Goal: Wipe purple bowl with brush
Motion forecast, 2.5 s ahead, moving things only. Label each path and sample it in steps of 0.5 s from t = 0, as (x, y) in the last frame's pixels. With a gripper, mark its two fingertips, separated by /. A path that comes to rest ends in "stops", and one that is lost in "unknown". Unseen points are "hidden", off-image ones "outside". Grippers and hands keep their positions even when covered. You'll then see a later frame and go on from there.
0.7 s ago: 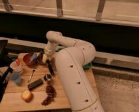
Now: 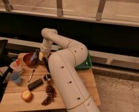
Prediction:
black-handled brush: (43, 60) (43, 65) (47, 63) (45, 61) (45, 63) (48, 63)
small black and silver round object: (48, 78) (49, 79) (50, 80) stops
robot's right gripper: (44, 59)/(45, 59) (41, 63)/(42, 63) (48, 62)/(49, 62) (45, 59)/(46, 59) (44, 63)/(45, 62) (49, 62)/(49, 62)

